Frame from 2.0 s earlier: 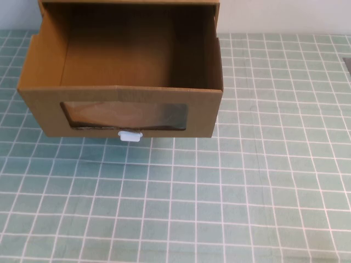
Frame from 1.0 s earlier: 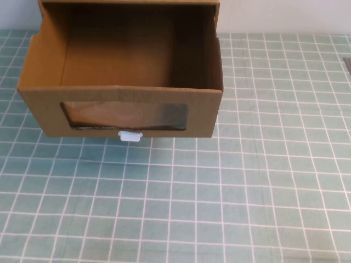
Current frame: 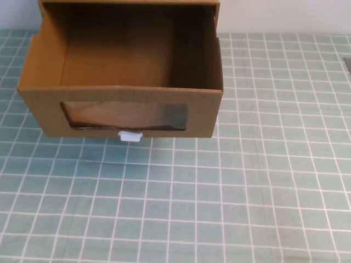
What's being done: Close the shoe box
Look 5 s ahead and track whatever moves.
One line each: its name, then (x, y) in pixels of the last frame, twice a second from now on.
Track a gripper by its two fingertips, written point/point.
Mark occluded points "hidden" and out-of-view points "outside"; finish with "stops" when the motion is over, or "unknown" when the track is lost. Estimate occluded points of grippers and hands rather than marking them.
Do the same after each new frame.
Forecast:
brown cardboard shoe box drawer: (122, 71) (122, 71) (122, 71) (122, 71) (122, 71) (122, 71) (122, 71) (122, 71) (122, 69) (124, 62) (128, 54)
right gripper: outside outside outside outside outside outside (208, 81)/(216, 85) (182, 90)/(191, 94) (165, 97)/(173, 101) (164, 93)/(172, 96) (168, 76)/(175, 80)

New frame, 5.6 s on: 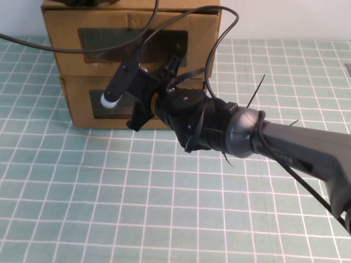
brown cardboard shoe box drawer: (132, 44) (130, 40) (129, 37) stops
right gripper: (174, 57)/(180, 60) (163, 39)/(169, 42) (154, 24)/(161, 27) outside outside outside outside outside outside outside outside

